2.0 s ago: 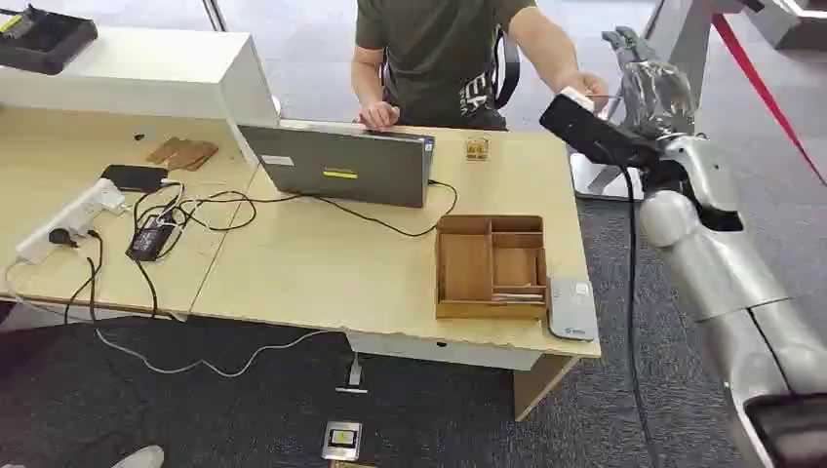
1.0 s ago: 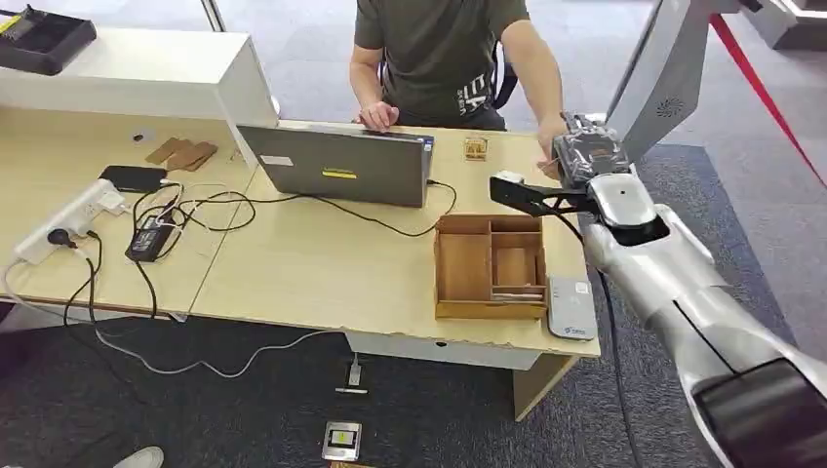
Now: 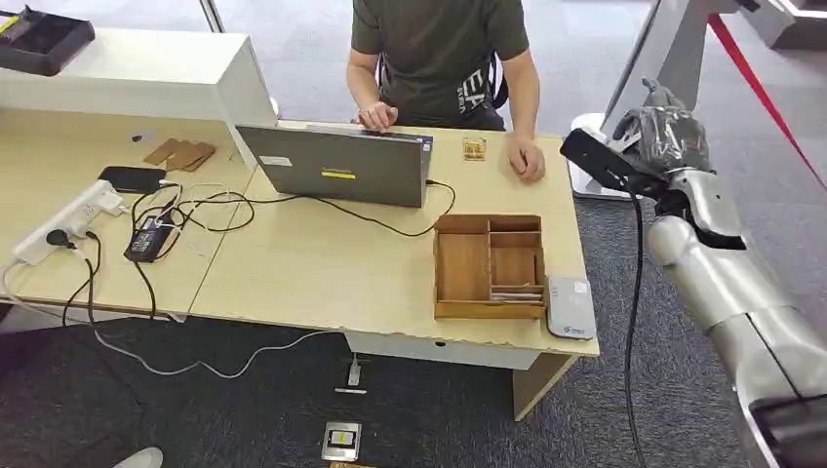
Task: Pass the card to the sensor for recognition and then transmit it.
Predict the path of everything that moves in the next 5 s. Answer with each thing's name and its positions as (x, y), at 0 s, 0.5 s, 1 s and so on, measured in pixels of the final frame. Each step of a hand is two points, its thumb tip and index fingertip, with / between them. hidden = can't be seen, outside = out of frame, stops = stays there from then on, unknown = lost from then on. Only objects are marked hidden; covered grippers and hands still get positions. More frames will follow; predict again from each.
small card: hidden (633, 247) (625, 264) (619, 263) (619, 243) (619, 223) (593, 168) (547, 155) (521, 158) (514, 150) (529, 147)
robot hand: (622, 145)/(622, 129) (626, 224)/(626, 207) (620, 271)/(621, 254) (614, 269)/(615, 252) (612, 249)/(614, 231) (611, 228)/(612, 210) (584, 173)/(581, 155) (540, 162)/(536, 146) (521, 167)/(518, 152) (533, 168)/(521, 122) (543, 178)/(531, 109)
human hand on the right: (516, 169)/(525, 178) (514, 171)/(522, 179) (513, 172)/(521, 180) (513, 172)/(521, 180) (513, 172)/(521, 180) (513, 172)/(521, 180) (513, 172)/(521, 180) (487, 148)/(501, 157) (490, 150)/(504, 157) (500, 142)/(512, 153) (520, 144)/(532, 153)

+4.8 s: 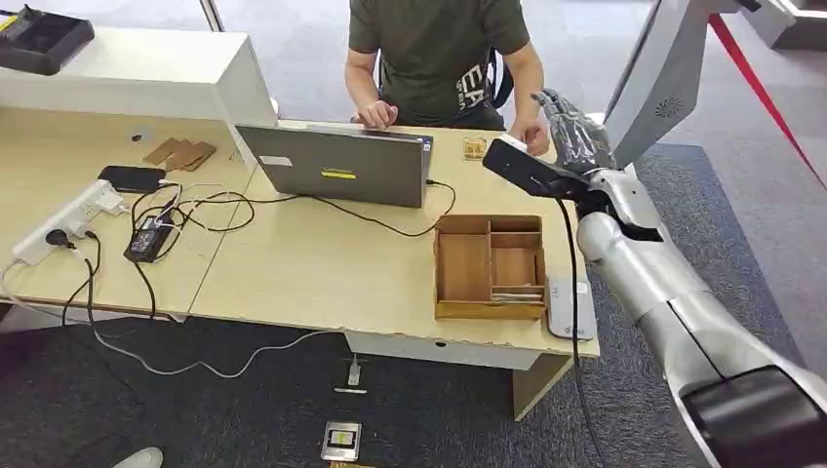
small card: (527, 143) (532, 153) (531, 156) stops
robot hand: (545, 162)/(534, 96) (539, 201)/(527, 129) (541, 272)/(530, 198) (532, 303)/(522, 226) (523, 309)/(515, 245) (517, 309)/(512, 253) (516, 308)/(511, 251) (514, 308)/(509, 275) (525, 292)/(523, 272) (541, 232)/(536, 217) (545, 170)/(532, 163)
human hand on the right: (519, 141)/(531, 151) (522, 147)/(533, 154) (524, 156)/(541, 167) (524, 159)/(541, 170) (523, 159)/(540, 171) (523, 159)/(540, 171) (523, 159)/(540, 171) (523, 159)/(540, 171) (523, 159)/(540, 171) (523, 160)/(539, 171) (519, 155)/(534, 165)

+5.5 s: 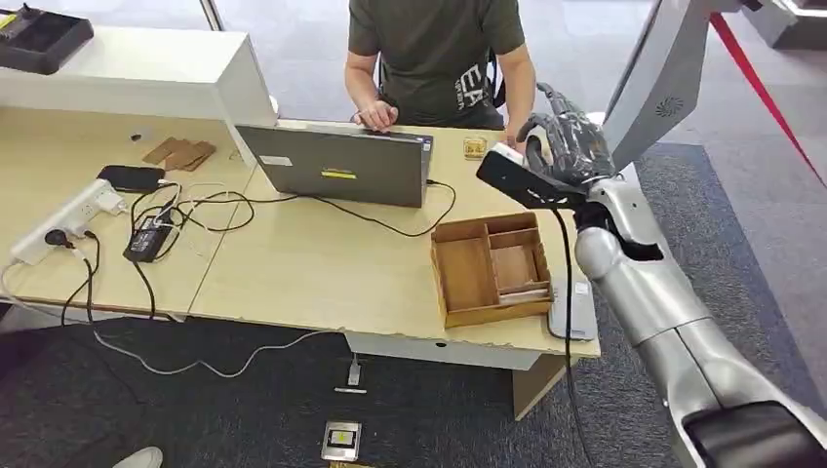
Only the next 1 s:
robot hand: (532, 140)/(518, 137) (522, 161)/(510, 158) (521, 180)/(508, 158)

